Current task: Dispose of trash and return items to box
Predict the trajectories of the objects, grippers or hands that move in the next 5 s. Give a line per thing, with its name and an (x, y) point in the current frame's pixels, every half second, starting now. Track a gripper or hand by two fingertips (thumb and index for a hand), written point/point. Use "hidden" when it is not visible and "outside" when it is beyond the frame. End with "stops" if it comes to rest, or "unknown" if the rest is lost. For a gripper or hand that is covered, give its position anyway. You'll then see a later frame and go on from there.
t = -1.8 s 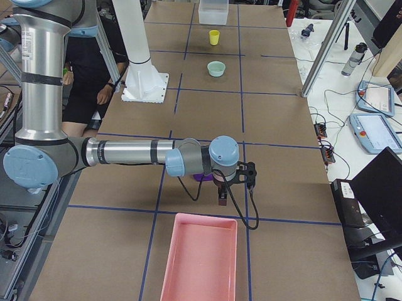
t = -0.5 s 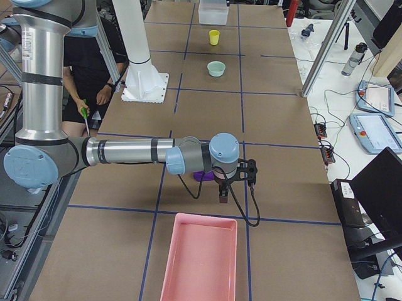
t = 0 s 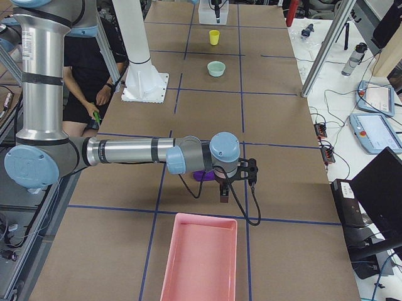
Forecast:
yellow cup: (214, 38) (214, 38) (214, 38) (214, 37) (214, 36) (215, 33) (218, 26) hidden hidden hidden hidden
purple cloth: (209, 169) (209, 169) (209, 169) (209, 169) (209, 169) (209, 169) (209, 169) (209, 169) (209, 169) (210, 167) (213, 162)
robot's left gripper: (217, 23)/(217, 26) (215, 28)/(215, 32) (213, 32)/(213, 36) (213, 34)/(213, 37) (214, 37)/(214, 37) (213, 33)/(213, 33) (218, 25)/(218, 25) (227, 14)/(227, 14) outside outside outside
robot's right gripper: (226, 176)/(225, 198) (226, 176)/(225, 197) (226, 175)/(225, 197) (226, 174)/(225, 195) (226, 173)/(226, 194) (227, 168)/(227, 189) (224, 160)/(223, 180) (218, 156)/(216, 174) (211, 163)/(210, 179) (207, 163)/(206, 178) (206, 168)/(206, 170)

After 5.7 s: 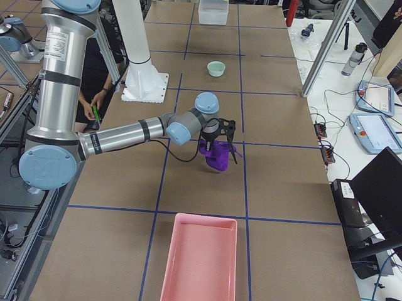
yellow cup: hidden (219, 3) (216, 7) (215, 12) (214, 14) (214, 14) (214, 14) (214, 14) (214, 14) (214, 14) hidden
purple cloth: (216, 154) (220, 160) (222, 167) (221, 178) (219, 191) (213, 212) (206, 233) (199, 255) (197, 259) stops
robot's left gripper: outside outside (216, 8)/(216, 9) (214, 13)/(214, 13) (218, 9)/(216, 13) outside/(224, 1) outside outside (228, 8)/(228, 12) (221, 26)/(223, 29) (218, 44)/(220, 49)
robot's right gripper: (212, 147)/(212, 149) (216, 149)/(216, 151) (216, 159)/(216, 161) (214, 170)/(214, 172) (212, 183)/(213, 185) (207, 206)/(208, 208) (197, 234)/(198, 236) (196, 251)/(196, 254) (200, 226)/(202, 248) (209, 206)/(210, 231) (216, 199)/(217, 223)

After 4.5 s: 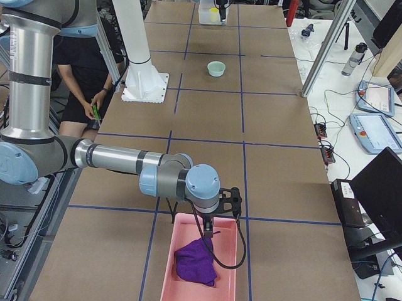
mint green bowl: (216, 69) (216, 69) (216, 69) (216, 69) (216, 67) (219, 58) (227, 43) hidden hidden hidden (218, 0)
robot's left gripper: (221, 26)/(223, 29) (218, 45)/(220, 50) (212, 59)/(215, 64) (211, 64)/(214, 69) (213, 67)/(213, 68) (216, 55)/(216, 55) (224, 42)/(224, 42) (231, 24)/(231, 24) (234, 6)/(234, 6) outside outside
robot's right gripper: (209, 206)/(210, 230) (216, 199)/(217, 223) (219, 194)/(219, 217) (220, 191)/(220, 214) (221, 190)/(222, 213) (221, 190)/(222, 213) (222, 190)/(222, 213) (227, 184)/(226, 206) (228, 182)/(227, 204) stops

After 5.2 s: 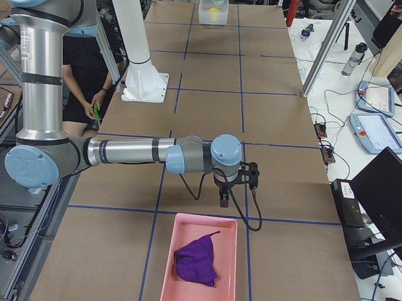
green-handled reacher tool: (98, 116) (97, 118) (95, 120) (91, 121) stops
hand on the left: (94, 112)/(95, 119) (92, 111)/(93, 118) (91, 110)/(90, 117) stops

